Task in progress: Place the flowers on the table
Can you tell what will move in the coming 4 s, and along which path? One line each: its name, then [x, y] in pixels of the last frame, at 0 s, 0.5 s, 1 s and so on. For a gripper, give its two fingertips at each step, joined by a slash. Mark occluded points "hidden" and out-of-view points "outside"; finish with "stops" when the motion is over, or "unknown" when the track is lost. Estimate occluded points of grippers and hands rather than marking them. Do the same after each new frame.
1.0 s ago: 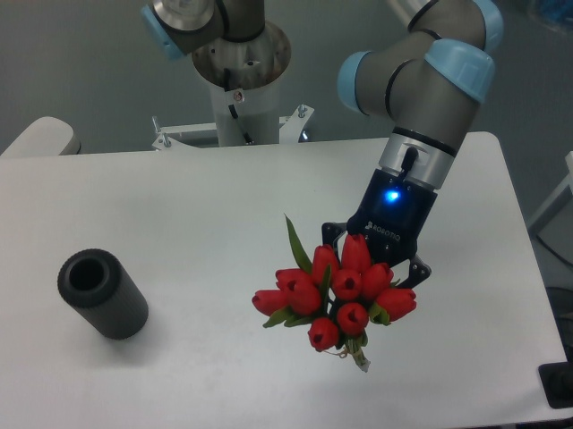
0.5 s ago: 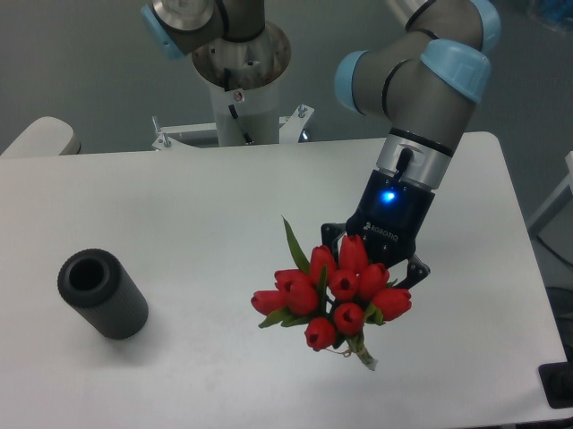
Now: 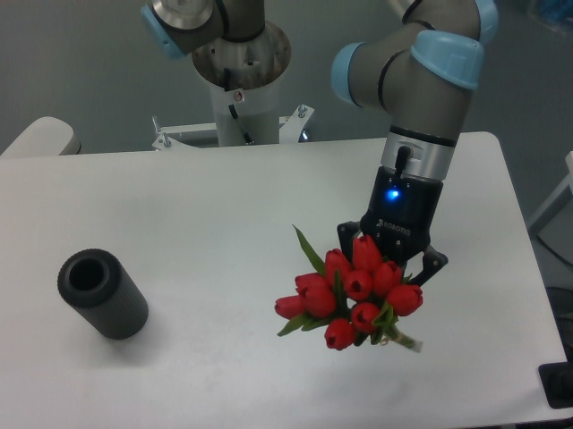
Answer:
red tulip bouquet: [350, 294] [363, 289] [365, 270] [358, 256] [350, 247] [344, 253] [339, 258] stops
gripper: [384, 315]/[362, 306] [403, 305]/[383, 296] [400, 273]/[384, 264] [378, 249]/[367, 238] [360, 245]/[352, 232] [360, 258]/[341, 227] [364, 292]/[340, 255] [350, 337]/[311, 303] [361, 347]/[317, 312]

